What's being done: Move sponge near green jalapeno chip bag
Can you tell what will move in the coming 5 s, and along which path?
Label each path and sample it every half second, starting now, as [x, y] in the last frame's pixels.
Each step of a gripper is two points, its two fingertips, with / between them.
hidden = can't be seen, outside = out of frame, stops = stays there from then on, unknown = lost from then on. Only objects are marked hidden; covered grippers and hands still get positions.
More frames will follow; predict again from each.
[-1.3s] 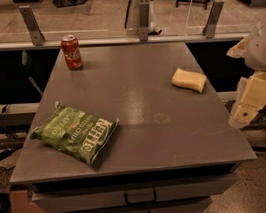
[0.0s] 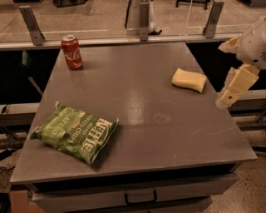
yellow sponge: [189, 80] [189, 80] [189, 80] [189, 80] [189, 80] [189, 81] [188, 81] [187, 76] [180, 81] [165, 101] [152, 119]
robot gripper: [221, 105]/[220, 47] [210, 97]/[212, 48] [199, 95]/[204, 54] [194, 96]/[200, 63] [189, 94]/[194, 71] [190, 91]/[194, 73] [191, 89]/[193, 74] [191, 84]/[192, 69] [184, 90]/[184, 74] [172, 111]/[167, 93] [160, 129]/[152, 109]

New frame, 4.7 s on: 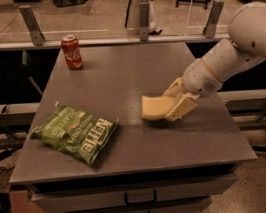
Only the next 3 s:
yellow sponge: [160, 108] [149, 122] [139, 128] [133, 130] [137, 130] stops
robot gripper: [168, 118]/[161, 99] [157, 131]/[149, 111] [148, 138]/[140, 116] [142, 140]/[134, 117] [147, 148]/[133, 105] [166, 132]/[152, 79] [187, 106]/[176, 52]

